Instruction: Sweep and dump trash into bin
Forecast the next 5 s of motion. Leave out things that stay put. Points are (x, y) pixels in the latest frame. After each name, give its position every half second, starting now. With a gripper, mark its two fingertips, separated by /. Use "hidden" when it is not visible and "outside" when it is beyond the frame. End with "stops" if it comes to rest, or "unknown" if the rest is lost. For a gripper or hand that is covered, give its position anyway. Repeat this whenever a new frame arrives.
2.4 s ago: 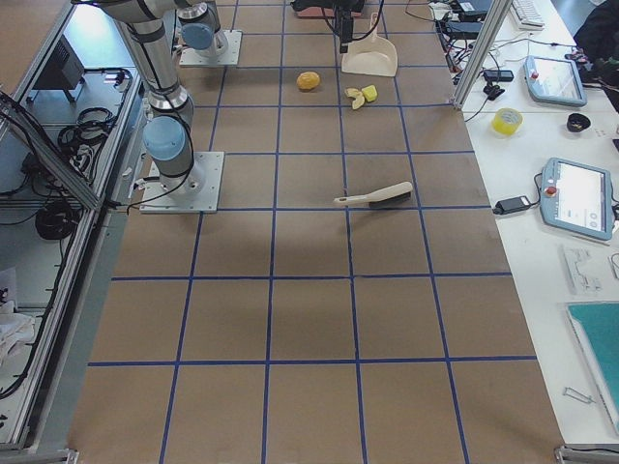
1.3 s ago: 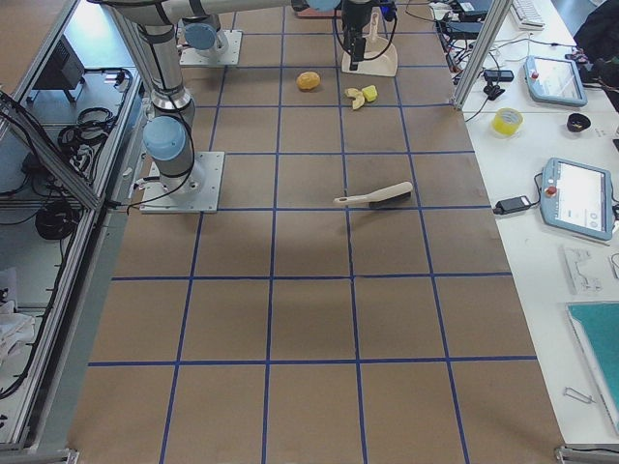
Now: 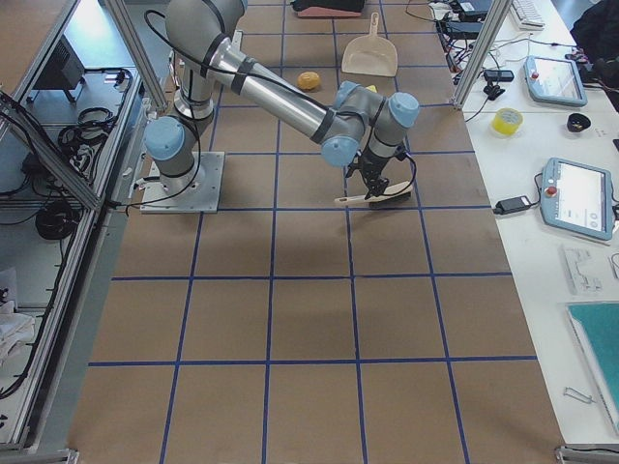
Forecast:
cream hand brush with black bristles: (379, 196) (379, 196) (379, 196) (379, 196) (379, 196) (379, 193) (380, 189) (378, 171) (371, 145) (360, 125) (349, 104)
beige dustpan: (370, 53) (370, 53) (370, 53) (370, 53) (370, 53) (373, 52) (377, 52) (377, 52) (373, 55) (368, 60) (362, 66)
robot's left gripper: outside outside (357, 7)/(377, 4) (364, 19)/(383, 16) (363, 29)/(383, 27) (362, 33)/(381, 30) (368, 33)/(376, 32) (371, 28)/(378, 27) (369, 30)/(376, 31) (362, 39)/(369, 40) (362, 42)/(369, 43)
robot's right gripper: (348, 178)/(365, 198) (339, 187)/(355, 207) (340, 190)/(354, 208) (341, 198)/(350, 210) (341, 200)/(348, 210) (342, 202)/(346, 208) (343, 197)/(347, 204) (342, 177)/(344, 184) (331, 130)/(332, 135) (320, 100)/(318, 105) (316, 89)/(314, 93)

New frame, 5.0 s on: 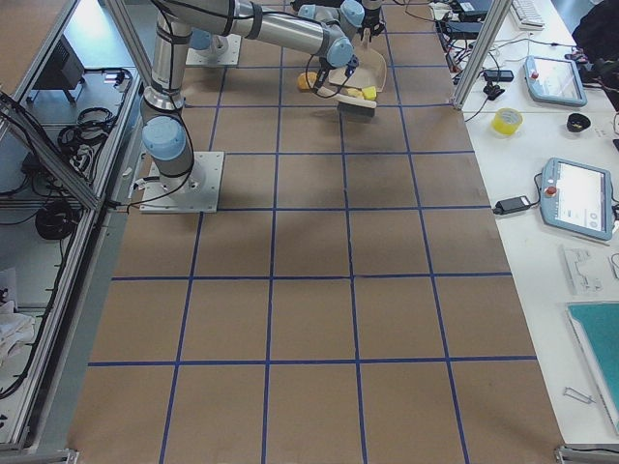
cream hand brush with black bristles: (348, 102) (355, 81) (358, 80) (360, 81) (360, 81) (356, 79) (358, 74) (358, 76) (354, 85) (338, 93) (315, 98)
beige dustpan: (362, 67) (362, 67) (362, 67) (362, 67) (363, 67) (363, 67) (363, 67) (363, 65) (364, 61) (356, 50) (341, 37)
yellow sponge piece: (369, 93) (373, 72) (373, 70) (373, 70) (373, 69) (373, 69) hidden hidden (373, 65) (363, 56) (347, 43)
pale curved bread piece: (355, 96) (358, 92) (352, 90) (345, 88) (340, 85) (339, 83) (339, 80) (340, 76) (342, 71) hidden hidden
robot's left gripper: (362, 42)/(369, 43) (363, 42)/(370, 43) (363, 41)/(370, 43) (363, 41)/(370, 42) (363, 41)/(370, 42) (363, 41)/(370, 42) (363, 41)/(370, 42) (363, 42)/(370, 43) (361, 43)/(368, 44) (354, 30)/(361, 31) (334, 21)/(341, 22)
robot's right gripper: (316, 88)/(314, 92) (323, 68)/(321, 73) (327, 55)/(327, 60) (334, 60)/(333, 65) (324, 74)/(323, 78) (320, 71)/(318, 75) (326, 58)/(324, 63) (331, 62)/(329, 68) (327, 73)/(326, 78) (308, 74)/(306, 78) (282, 77)/(279, 81)

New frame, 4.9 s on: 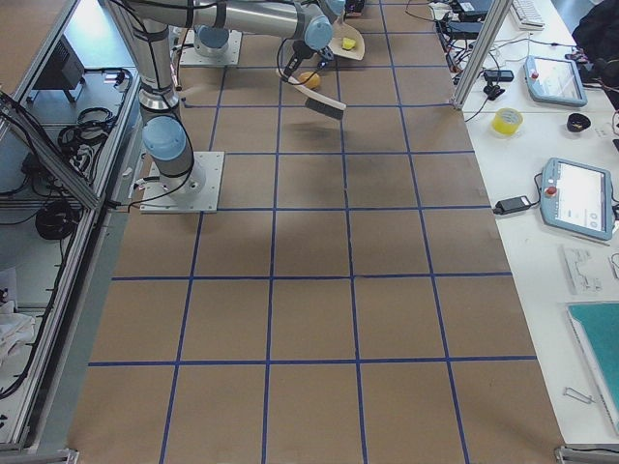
cream hand brush with black bristles: (318, 100) (299, 93) (292, 90) (292, 88) (294, 85) (300, 76) (307, 67) (313, 58) (331, 88) (349, 118) (368, 148)
beige dustpan: (343, 38) (332, 36) (325, 40) (321, 48) (316, 55) (317, 54) (318, 53) (318, 52) (324, 36) (330, 20) (336, 4)
orange lumpy bun: (309, 81) (309, 81) (309, 81) (309, 80) (309, 79) (311, 68) (313, 58) (315, 48) (318, 33) (320, 18) (323, 3)
yellow sponge piece: (348, 44) (340, 41) (334, 44) (330, 52) (327, 59) (328, 56) (329, 54) (330, 51) hidden hidden hidden
pale curved bread piece: hidden (308, 46) (306, 52) (302, 61) (299, 69) (299, 65) (299, 61) (299, 56) hidden hidden hidden
robot's left gripper: (337, 22)/(344, 24) (327, 14)/(334, 15) (324, 22)/(331, 22) (323, 29)/(330, 28) (313, 35)/(320, 35) (313, 37)/(320, 37) (314, 35)/(321, 36) (316, 34)/(323, 34) (318, 29)/(325, 29) (327, 8)/(335, 8) outside
robot's right gripper: (288, 77)/(285, 80) (265, 71)/(261, 74) (258, 67)/(254, 70) (262, 70)/(258, 73) (266, 67)/(262, 71) (272, 63)/(270, 67) (279, 50)/(277, 55) (281, 51)/(279, 56) (295, 57)/(293, 61) (314, 85)/(313, 90) (327, 141)/(327, 147)

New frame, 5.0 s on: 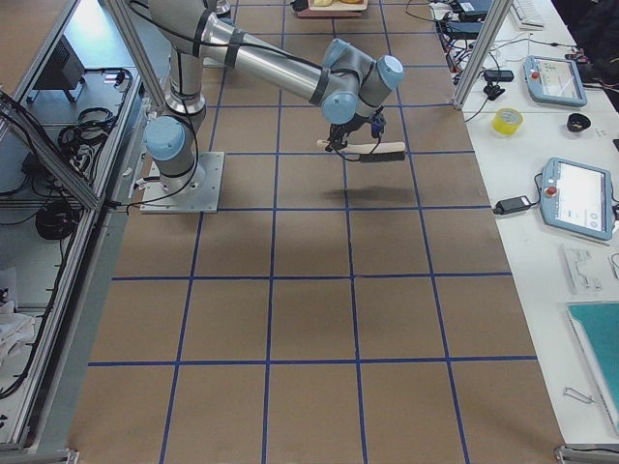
cream hand brush with black bristles: (369, 151) (377, 178) (377, 186) (377, 191) (375, 193) stops
robot's right gripper: (327, 146)/(327, 152) (334, 174)/(334, 181) (336, 181)/(337, 188) (335, 185)/(335, 192) (333, 188)/(333, 195) (340, 185)/(340, 202) (350, 164)/(351, 188) (349, 121)/(351, 144) (341, 79)/(343, 98) (338, 58)/(339, 77) (339, 55)/(340, 75)

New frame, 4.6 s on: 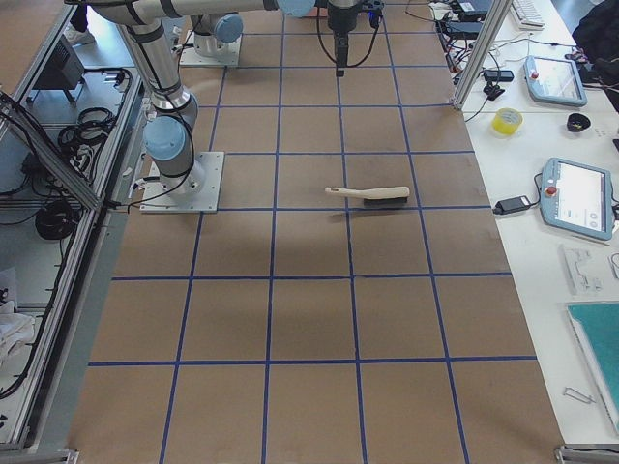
beige dustpan: hidden hidden hidden hidden hidden hidden (379, 28) (377, 38) (374, 49) (372, 52) (372, 54)
robot's left gripper: outside outside outside outside outside outside (375, 5)/(382, 3) (373, 26)/(380, 25) (368, 32)/(375, 31) (367, 34)/(374, 34) (366, 36)/(373, 36)

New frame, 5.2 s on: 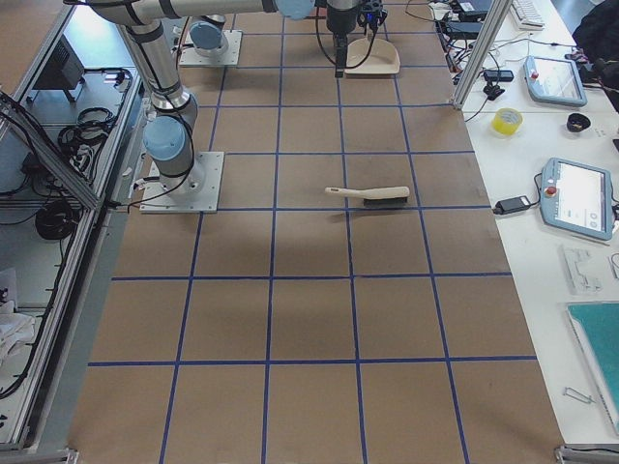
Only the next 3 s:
robot's left gripper: (365, 37)/(372, 37) (365, 35)/(372, 35) (364, 33)/(375, 32) (365, 23)/(376, 23) outside outside/(354, 1) outside

